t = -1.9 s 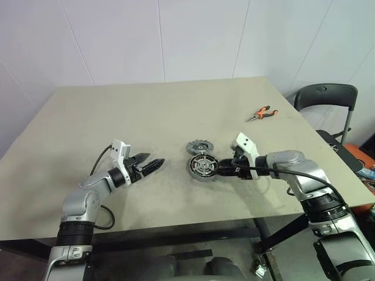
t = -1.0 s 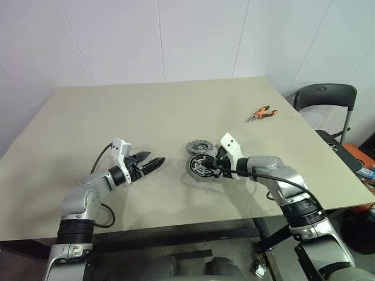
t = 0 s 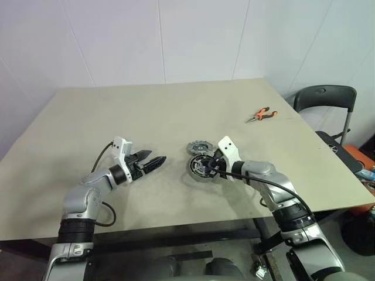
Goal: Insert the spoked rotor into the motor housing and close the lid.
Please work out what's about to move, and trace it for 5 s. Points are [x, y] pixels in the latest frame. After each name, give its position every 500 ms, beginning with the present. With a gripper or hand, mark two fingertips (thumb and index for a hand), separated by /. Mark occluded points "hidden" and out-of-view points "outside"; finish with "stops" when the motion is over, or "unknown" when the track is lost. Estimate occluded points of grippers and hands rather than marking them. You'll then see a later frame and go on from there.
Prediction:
round motor housing with spoked rotor: [203, 168] [202, 168] [202, 168] [202, 167] [201, 167] [202, 162] [204, 166] [210, 174] [204, 171] [199, 167] [201, 167]
gray round lid: [200, 148] [200, 147] [199, 147] [199, 147] [198, 147] [200, 142] [209, 148] [221, 157] [225, 161] [228, 165] [230, 165]
left gripper: [152, 150]/[167, 156] [153, 151]/[168, 157] [154, 152]/[168, 158] [152, 154]/[167, 159] [151, 155]/[166, 160] [152, 154]/[167, 160] [154, 153]/[168, 158] [158, 153]/[173, 159] stops
right gripper: [202, 162]/[203, 160] [208, 164]/[208, 160] [214, 167]/[213, 160] [213, 168]/[211, 162] [212, 170]/[210, 164] [211, 172]/[210, 167] [218, 174]/[216, 166] [221, 184]/[217, 169] [207, 181]/[202, 167] [195, 178]/[190, 165] [216, 165]/[216, 160]

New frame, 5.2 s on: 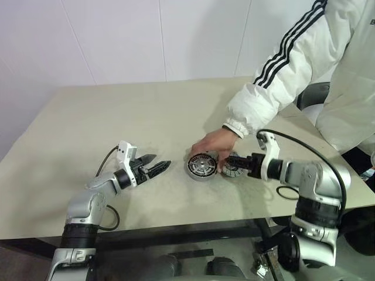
round motor housing with spoked rotor: [202, 167] [202, 166] [204, 166] [203, 166] [202, 166] [200, 166] [199, 167] [203, 165] [213, 169] [208, 176] [198, 168]
gray round lid: [231, 165] [215, 149] [205, 146] [201, 146] [201, 146] [200, 146] [199, 146] [206, 146] [228, 153] [238, 169] [227, 166]
left gripper: [157, 155]/[171, 161] [165, 151]/[178, 158] [165, 151]/[178, 159] [164, 152]/[177, 159] [160, 155]/[175, 161] [159, 157]/[174, 163] [160, 157]/[175, 163] [158, 156]/[173, 161] [160, 155]/[175, 161] [163, 154]/[177, 160] [160, 159]/[175, 165]
right gripper: [225, 160]/[227, 157] [232, 159]/[234, 157] [232, 160]/[234, 156] [221, 169]/[223, 157] [219, 170]/[215, 157] [213, 174]/[209, 163] [214, 173]/[212, 163] [216, 174]/[212, 162] [220, 177]/[214, 163] [211, 185]/[208, 169] [196, 177]/[193, 163]
human hand: [219, 172]/[189, 158] [216, 156]/[188, 167] [221, 154]/[190, 159] outside outside outside outside outside outside outside outside

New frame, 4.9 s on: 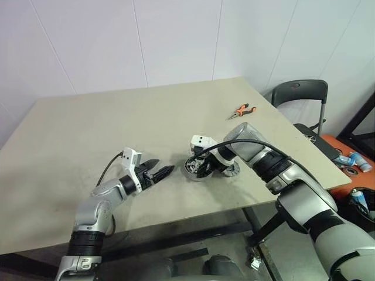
round motor housing with spoked rotor: [198, 168] [197, 167] [203, 166] [206, 167] [206, 167] [206, 167] [206, 167] [202, 167] [197, 167] [195, 166] [198, 166]
gray round lid: [227, 167] [226, 163] [232, 162] [233, 163] [234, 163] [234, 163] [233, 163] [229, 162] [225, 159] [222, 152] [216, 149]
left gripper: [159, 160]/[175, 166] [161, 155]/[175, 162] [161, 155]/[176, 162] [165, 153]/[179, 160] [169, 152]/[182, 159] stops
right gripper: [196, 177]/[193, 163] [197, 177]/[193, 163] [200, 180]/[199, 168] [235, 172]/[236, 168] [244, 176]/[246, 174] [240, 177]/[242, 174] [241, 172]/[243, 169] [236, 169]/[239, 167] [226, 167]/[229, 164] [217, 166]/[220, 163] [218, 161]/[221, 156]

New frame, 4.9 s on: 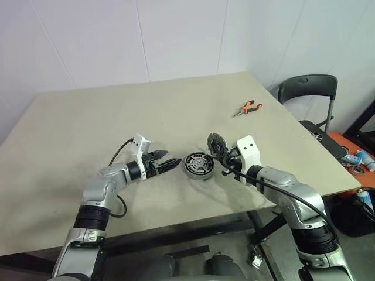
gray round lid: [217, 147] [211, 157] [207, 167] [208, 167] [209, 167] [208, 166] [207, 167] [207, 167] [207, 167] [206, 167] [199, 159]
right gripper: [220, 161]/[222, 155] [211, 163]/[216, 159] [204, 169]/[213, 157] [204, 172]/[214, 157] [203, 175]/[215, 157] [200, 179]/[217, 160] [199, 177]/[213, 159] [197, 174]/[211, 158] [197, 172]/[211, 158] [199, 171]/[211, 158] [192, 160]/[205, 151]

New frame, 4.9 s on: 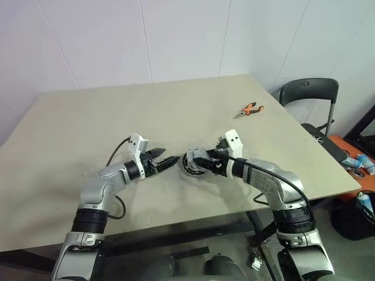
gray round lid: [200, 159] [196, 159] [196, 158] [192, 158] [190, 160] [191, 163] [196, 165] [202, 166] [204, 166] [201, 166] [199, 166]
left gripper: [166, 149]/[180, 156] [167, 149]/[181, 156] [167, 151]/[181, 158] [165, 150]/[180, 157] [162, 148]/[177, 154] [159, 144]/[173, 150] [160, 144]/[174, 150] [160, 144]/[174, 150] stops
right gripper: [193, 160]/[206, 151] [189, 159]/[203, 150] [188, 156]/[202, 150] [183, 158]/[197, 150] [181, 160]/[195, 151] [183, 165]/[197, 155] [189, 167]/[202, 156] [195, 168]/[206, 157] [197, 168]/[207, 156] [194, 167]/[205, 156] [192, 167]/[203, 156]

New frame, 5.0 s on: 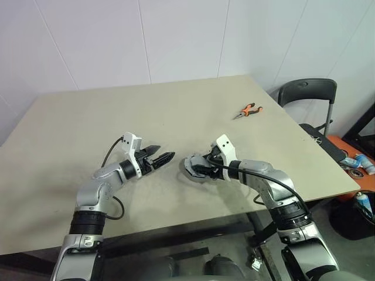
round motor housing with spoked rotor: [198, 168] [197, 167] [196, 168] [197, 168] [197, 169] [198, 169] [199, 169] [200, 169] [204, 170] stops
gray round lid: [199, 166] [197, 165] [197, 166] [198, 166] [198, 166] [199, 166] [200, 166] [200, 166] [205, 168] stops
left gripper: [161, 146]/[175, 153] [162, 146]/[176, 153] [162, 146]/[176, 153] [170, 141]/[185, 148] [183, 136]/[197, 144] [189, 147]/[198, 152] [194, 152]/[200, 156] [200, 156]/[204, 159] [200, 157]/[204, 160] [200, 159]/[204, 162] [199, 159]/[203, 163]
right gripper: [192, 167]/[203, 156] [190, 166]/[202, 156] [190, 167]/[201, 156] [191, 168]/[202, 157] [192, 169]/[202, 157] [192, 169]/[203, 157] [193, 169]/[204, 157] [193, 169]/[204, 157] [197, 170]/[208, 158] [197, 172]/[209, 158] [198, 174]/[211, 161]

